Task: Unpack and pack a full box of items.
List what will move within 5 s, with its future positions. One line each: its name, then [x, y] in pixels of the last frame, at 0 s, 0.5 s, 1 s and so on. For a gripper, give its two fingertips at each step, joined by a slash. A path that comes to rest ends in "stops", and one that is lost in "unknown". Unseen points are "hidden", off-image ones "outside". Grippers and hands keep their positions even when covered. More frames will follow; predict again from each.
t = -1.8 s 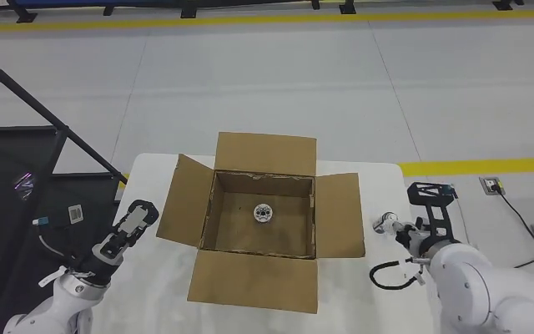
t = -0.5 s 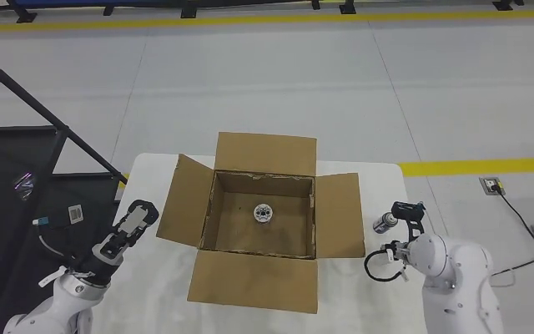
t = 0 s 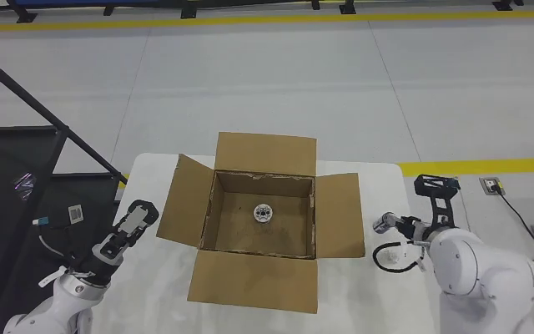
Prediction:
round silver metal part: [263, 213] [263, 213] [263, 213] [263, 213] [263, 213] hidden [275, 220] [288, 224] [347, 232] [407, 256] [408, 266]
robot's left gripper: [150, 204]/[142, 210] [150, 204]/[142, 210] [126, 205]/[117, 209] [118, 210]/[108, 214] stops
robot's right gripper: [384, 218]/[446, 228] [350, 190]/[414, 187] [259, 210]/[304, 182] [241, 226]/[279, 203] [246, 221]/[270, 209] [237, 208]/[252, 200] [276, 230]/[295, 220] [276, 230]/[295, 221] [336, 228]/[355, 224] [411, 255]/[425, 263] [401, 261]/[418, 268]

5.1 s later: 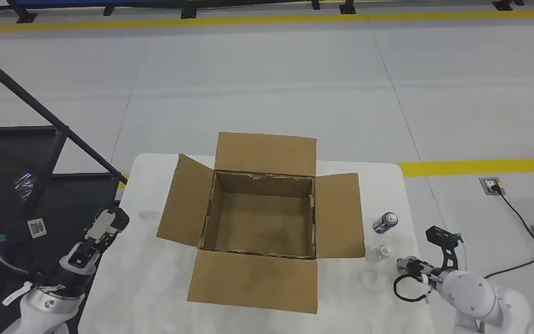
robot's left gripper: [118, 210]/[108, 214] [118, 210]/[108, 214] [118, 210]/[108, 214] [102, 217]/[93, 219] stops
robot's right gripper: [401, 262]/[417, 269] [392, 262]/[420, 274] [412, 226]/[447, 246] [355, 205]/[386, 215] [320, 208]/[357, 212] [306, 212]/[344, 212] [369, 235]/[412, 232] [411, 267]/[454, 284] [397, 255]/[443, 278] [386, 259]/[431, 280] [399, 260]/[418, 270]

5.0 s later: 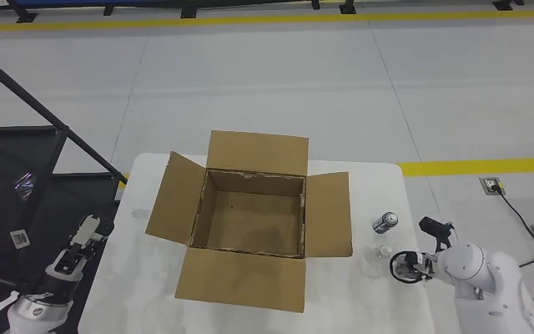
round silver metal part: [405, 267] [431, 221] [306, 190] hidden hidden hidden [255, 220] hidden hidden [255, 220] [255, 220]
robot's right gripper: [399, 260]/[418, 270] [425, 213]/[445, 221] [296, 188]/[317, 182] [247, 211]/[265, 203] [240, 219]/[257, 212] [238, 218]/[256, 213] [245, 220]/[263, 217] [223, 215]/[266, 203] [230, 209]/[281, 200] [358, 232]/[412, 261] [364, 236]/[405, 264]

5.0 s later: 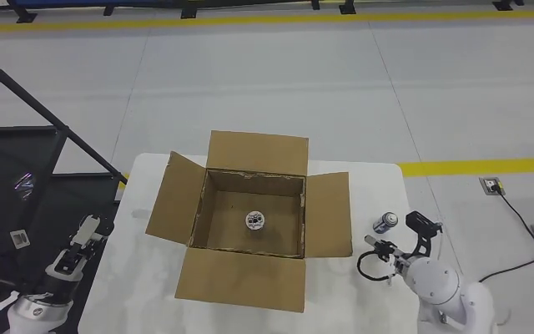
small clear plastic bottle: [380, 253] [380, 253] [379, 248] [373, 219] hidden hidden hidden hidden [279, 207] stops
robot's right gripper: [364, 236]/[405, 264] [358, 238]/[392, 259] [372, 239]/[381, 244] [364, 207]/[376, 211] [286, 182]/[296, 181] [272, 199]/[280, 197] [265, 210]/[285, 204] [254, 199]/[293, 190] [321, 193]/[374, 208] [364, 205]/[409, 233] [372, 211]/[408, 236]

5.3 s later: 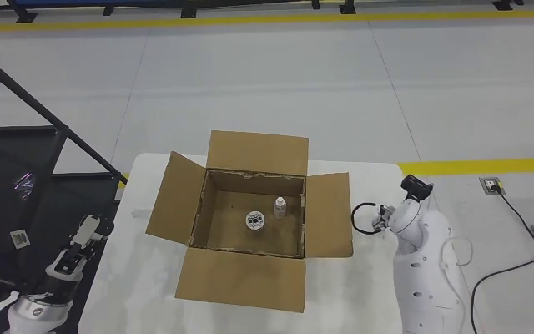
dark can with silver top: [385, 221] [378, 186] [312, 192] [278, 214] [276, 225] [275, 230] stops
robot's left gripper: [102, 217]/[93, 219] [102, 217]/[93, 219] [102, 217]/[93, 219] [102, 217]/[93, 219] [102, 217]/[93, 219] [102, 217]/[93, 219] [102, 217]/[92, 219] [114, 216]/[127, 212] [156, 219]/[175, 222] [183, 223]/[206, 232] [196, 227]/[221, 235]
robot's right gripper: [380, 211]/[396, 222] [390, 183]/[401, 191] [288, 196]/[301, 192] [270, 217]/[281, 211] [268, 224]/[279, 220] [265, 230]/[282, 223] [261, 231]/[287, 221] [260, 226]/[305, 214] [296, 235]/[323, 215] [354, 233]/[357, 215] [316, 238]/[316, 209]

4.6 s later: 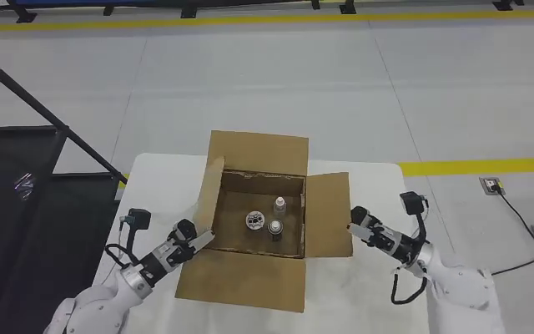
brown cardboard box: [254, 218] [251, 218] [251, 218] [251, 218] [251, 218] [251, 218] [251, 218] [251, 218] [251, 214] stops
robot's left gripper: [189, 225]/[213, 234] [197, 227]/[222, 234] [197, 225]/[221, 230] [191, 226]/[215, 230] [193, 227]/[218, 231] [147, 220]/[165, 227] [148, 266]/[165, 275] [183, 286]/[195, 303] [192, 282]/[189, 306] [194, 262]/[187, 286] [198, 247]/[208, 269]
robot's right gripper: [349, 228]/[351, 212] [306, 240]/[307, 211] [272, 237]/[279, 211] [254, 239]/[269, 214] [252, 241]/[266, 212] [254, 225]/[273, 198] [267, 201]/[281, 178] [274, 189]/[291, 175] [295, 157]/[313, 157] [297, 149]/[311, 157] [305, 151]/[304, 151]

